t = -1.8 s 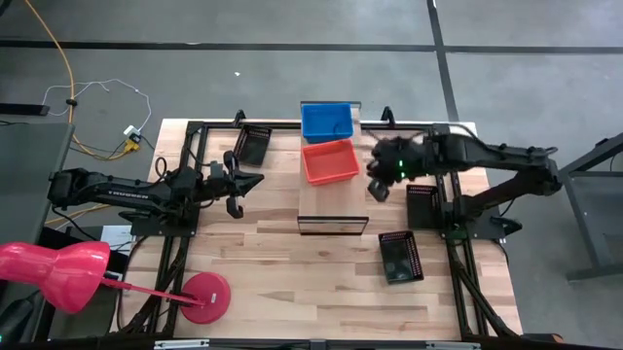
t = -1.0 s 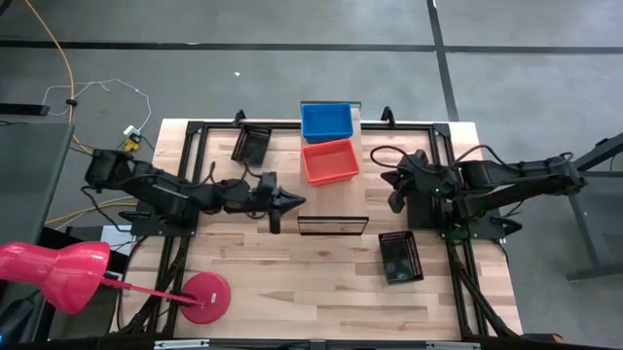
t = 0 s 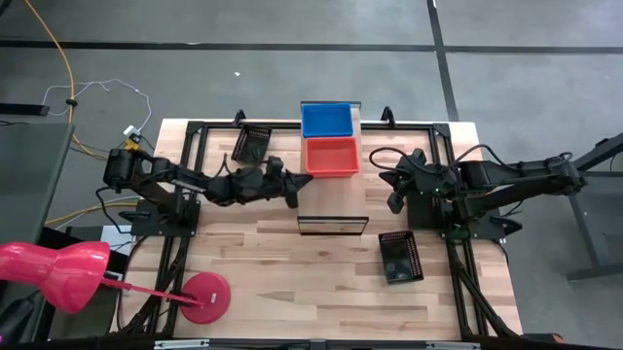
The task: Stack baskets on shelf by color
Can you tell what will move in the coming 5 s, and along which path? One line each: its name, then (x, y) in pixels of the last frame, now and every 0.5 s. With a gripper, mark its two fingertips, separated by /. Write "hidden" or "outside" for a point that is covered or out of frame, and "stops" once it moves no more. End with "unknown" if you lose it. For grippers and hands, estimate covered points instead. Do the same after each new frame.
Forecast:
black plastic basket: (252, 145) (252, 145) (252, 145) (252, 145) (254, 143) (255, 141) (246, 135) (276, 163) (319, 207) (326, 204) (331, 198)
robot's left gripper: (312, 176)/(312, 176) (301, 177)/(301, 177) (264, 176)/(264, 176) (246, 165)/(249, 170) (244, 157)/(244, 168) (247, 153)/(247, 162) (242, 156)/(242, 156) (267, 179)/(267, 179) (298, 204)/(298, 204) (308, 198)/(308, 198) (310, 201)/(309, 201)

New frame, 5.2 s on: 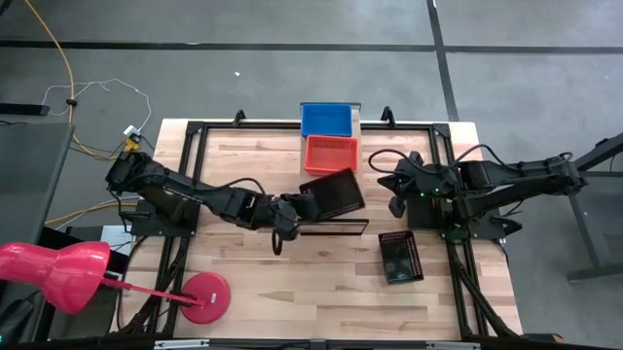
black plastic basket: (423, 207) (423, 207) (423, 207) (423, 207) (423, 207) (423, 207) (423, 207) (420, 201) (414, 190) (380, 185) (332, 188)
robot's left gripper: (311, 197)/(309, 197) (314, 189)/(307, 190) (290, 165)/(288, 177) (275, 173)/(275, 183) (268, 176)/(268, 176) (267, 176)/(267, 176) (267, 176)/(267, 176) (267, 174)/(267, 174) (267, 175)/(267, 175) (268, 179)/(268, 179) (266, 203)/(266, 203)
robot's right gripper: (377, 181)/(377, 181) (377, 181)/(377, 181) (377, 178)/(377, 178) (388, 176)/(392, 172) (416, 222)/(424, 217) (426, 236)/(429, 227) (430, 237)/(432, 228) (425, 233)/(426, 224) (430, 227)/(430, 226) (394, 197)/(394, 197) (344, 205)/(344, 205)

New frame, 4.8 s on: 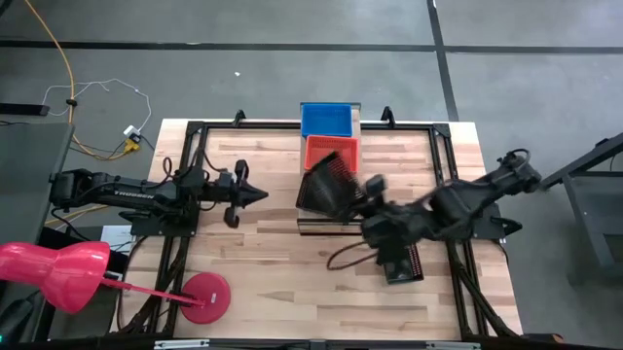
black plastic basket: (336, 186) (326, 191) (323, 188) (324, 185) (326, 188) stops
robot's left gripper: (268, 195)/(268, 195) (265, 207)/(265, 207) (259, 217)/(259, 217) (246, 236)/(246, 236) (249, 232)/(249, 232) (249, 232)/(249, 232) (251, 229)/(251, 229) (252, 228)/(252, 228) (276, 194)/(276, 194) (282, 200)/(282, 200) (285, 203)/(285, 203)
robot's right gripper: (356, 206)/(356, 206) (347, 203)/(347, 203) (352, 199)/(352, 199) (351, 191)/(351, 191) (353, 189)/(353, 189) (355, 197)/(355, 197) (353, 192)/(352, 191) (357, 190)/(349, 182) (367, 208)/(367, 207) (345, 225)/(345, 225) (343, 218)/(343, 218)

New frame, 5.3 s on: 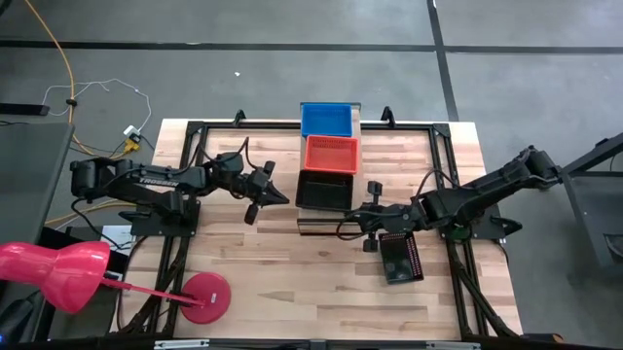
black plastic basket: (400, 257) (400, 257) (400, 257) (400, 257) (400, 257) (401, 257) (389, 246) (367, 227) (351, 208) (335, 188) (328, 180)
robot's left gripper: (288, 202)/(288, 202) (282, 207)/(282, 207) (277, 213)/(277, 213) (279, 213)/(279, 213) (280, 215)/(280, 215) (280, 215)/(280, 215) (280, 215)/(280, 215) (275, 226)/(275, 226) (262, 234)/(262, 234) (257, 233)/(257, 233) (255, 237)/(255, 237)
robot's right gripper: (344, 214)/(344, 214) (360, 218)/(360, 218) (403, 278)/(403, 278) (406, 289)/(406, 287) (404, 286)/(404, 274) (411, 281)/(411, 280) (412, 284)/(412, 284) (368, 248)/(368, 248) (355, 194)/(355, 194) (353, 186)/(353, 186) (345, 176)/(345, 176)

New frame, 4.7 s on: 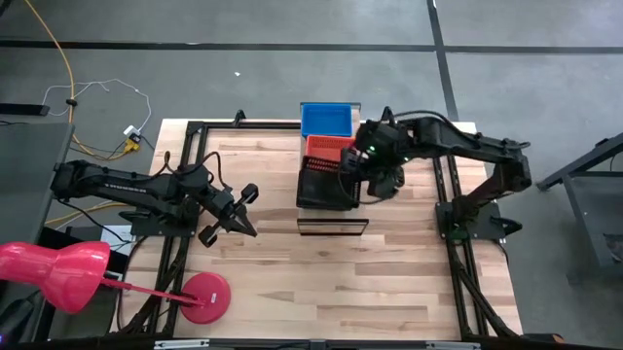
robot's left gripper: (256, 235)/(256, 235) (255, 236)/(255, 236) (259, 232)/(259, 232) (259, 232)/(259, 232) (258, 232)/(258, 232) (258, 232)/(258, 232) (258, 232)/(258, 232) (259, 232)/(259, 232) (270, 199)/(270, 199) (261, 180)/(261, 180) (252, 186)/(252, 186)
robot's right gripper: (354, 183)/(354, 183) (345, 175)/(345, 175) (353, 182)/(353, 182) (348, 182)/(348, 182) (350, 185)/(350, 185) (352, 190)/(351, 190) (351, 181)/(344, 178) (350, 177)/(342, 172) (353, 185)/(346, 176) (369, 184)/(363, 177) (371, 150)/(372, 142)

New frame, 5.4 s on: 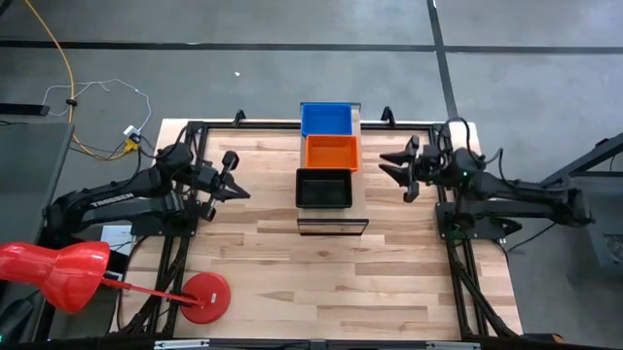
robot's left gripper: (250, 196)/(250, 196) (251, 206)/(251, 206) (253, 217)/(253, 217) (245, 226)/(245, 226) (243, 234)/(243, 234) (242, 235)/(242, 235) (242, 236)/(242, 236) (236, 238)/(236, 238) (230, 235)/(230, 235) stops
robot's right gripper: (379, 162)/(380, 154) (377, 187)/(376, 178) (375, 185)/(374, 177) (380, 182)/(380, 174) (383, 188)/(383, 187) (387, 197)/(387, 197) (387, 206)/(387, 206) stops

